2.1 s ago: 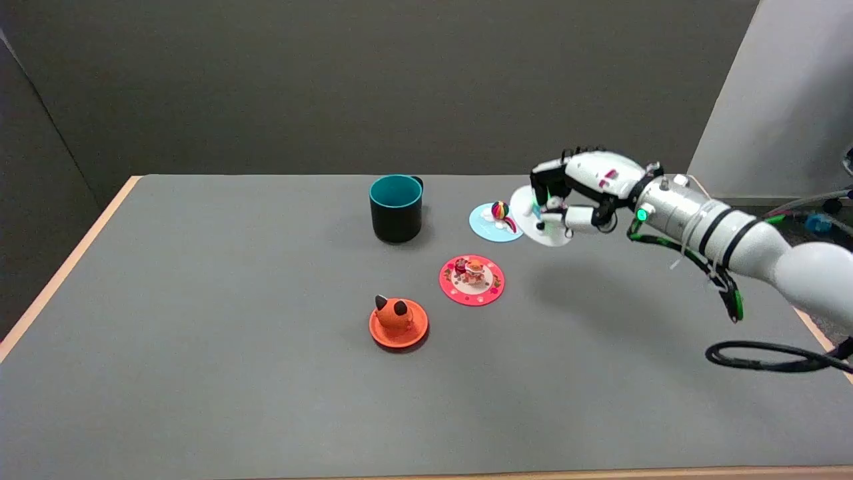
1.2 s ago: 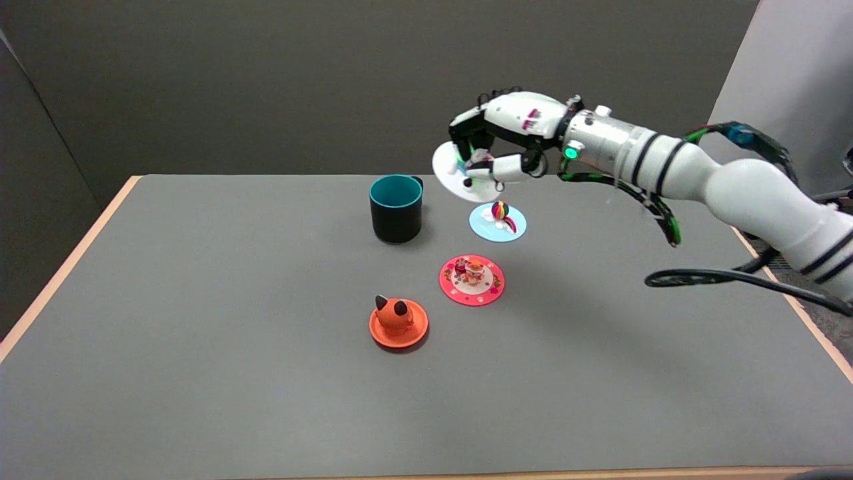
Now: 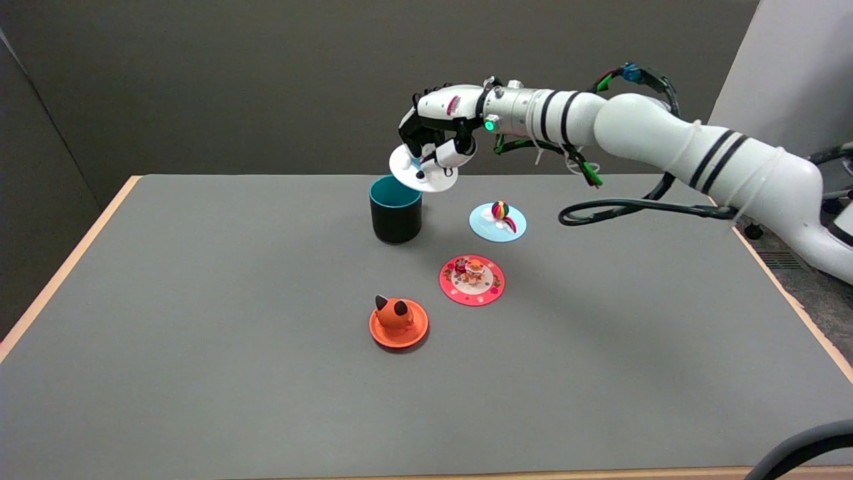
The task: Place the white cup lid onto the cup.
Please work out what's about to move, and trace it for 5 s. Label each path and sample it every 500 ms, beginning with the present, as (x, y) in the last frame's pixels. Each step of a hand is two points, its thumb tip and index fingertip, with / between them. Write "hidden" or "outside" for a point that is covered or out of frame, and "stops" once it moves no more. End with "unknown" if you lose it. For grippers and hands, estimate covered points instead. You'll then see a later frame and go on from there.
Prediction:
white cup lid: (422, 167) (412, 169) (403, 173) (405, 173) (404, 176) (392, 182) (388, 184) stops
five-fingered robot hand: (421, 165)/(416, 155) (409, 167)/(403, 157) (400, 170)/(393, 161) (403, 169)/(391, 162) (402, 171)/(383, 165) (391, 177)/(372, 171) (387, 180)/(370, 173) (391, 180)/(374, 173) (393, 180)/(376, 173) (390, 181)/(377, 175) (387, 183)/(376, 178)

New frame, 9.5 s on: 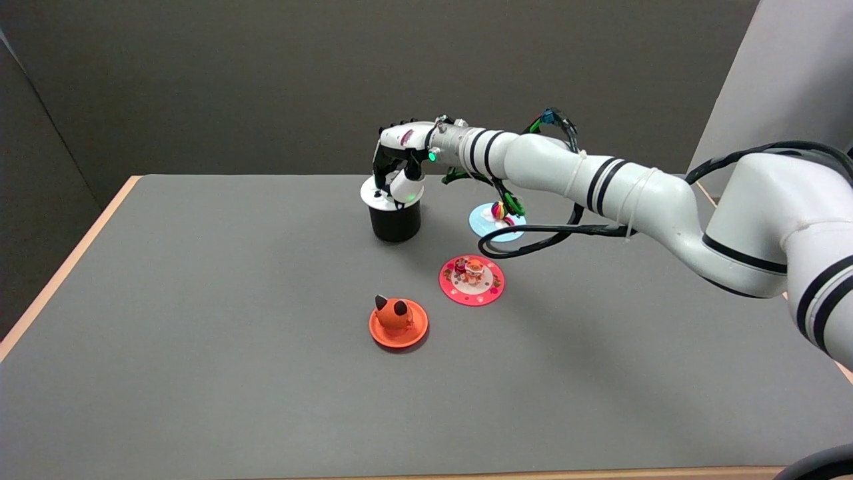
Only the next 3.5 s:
five-fingered robot hand: (389, 195)/(378, 187) (381, 181)/(373, 171) (374, 168)/(367, 155) (382, 153)/(376, 139) (413, 152)/(406, 135) (475, 162)/(470, 144) (530, 174)/(528, 154) (573, 187)/(575, 167)

